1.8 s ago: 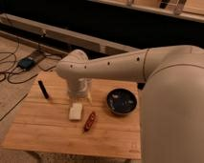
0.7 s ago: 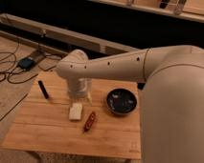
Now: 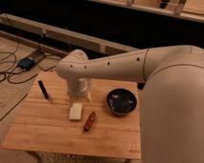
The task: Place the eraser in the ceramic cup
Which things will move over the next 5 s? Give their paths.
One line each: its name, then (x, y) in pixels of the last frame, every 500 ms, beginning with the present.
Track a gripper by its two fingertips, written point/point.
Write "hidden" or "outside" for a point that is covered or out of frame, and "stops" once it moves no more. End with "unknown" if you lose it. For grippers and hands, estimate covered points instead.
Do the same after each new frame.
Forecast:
robot's right gripper: (72, 107)/(92, 105) (72, 107)/(92, 105) (72, 107)/(92, 105) (72, 107)/(92, 105) (72, 107)/(92, 105) (72, 107)/(92, 105) (72, 107)/(92, 105) (72, 107)/(92, 105) (72, 107)/(92, 105) (63, 100)/(82, 98) (45, 95)/(63, 91)

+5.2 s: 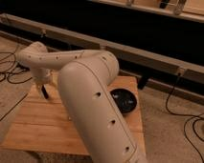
black stick eraser: (43, 90) (43, 90) (43, 90) (43, 90) hidden (42, 83) (50, 74) (61, 68) (71, 67) (81, 66) (85, 69)
robot's right gripper: (41, 94)/(59, 90) (33, 93)/(51, 86) (32, 92)/(49, 85) (34, 91)/(50, 83) (40, 90)/(45, 87) (42, 84)/(43, 83) (50, 71)/(51, 71) (64, 65)/(65, 64) (75, 62)/(76, 62) (81, 63)/(82, 63) (86, 67)/(87, 67)

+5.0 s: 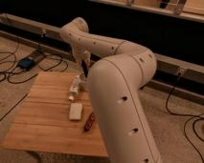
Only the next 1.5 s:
robot's right gripper: (86, 67)/(87, 67) (86, 70)/(91, 70) (79, 70)/(96, 69) (77, 70)/(97, 69)

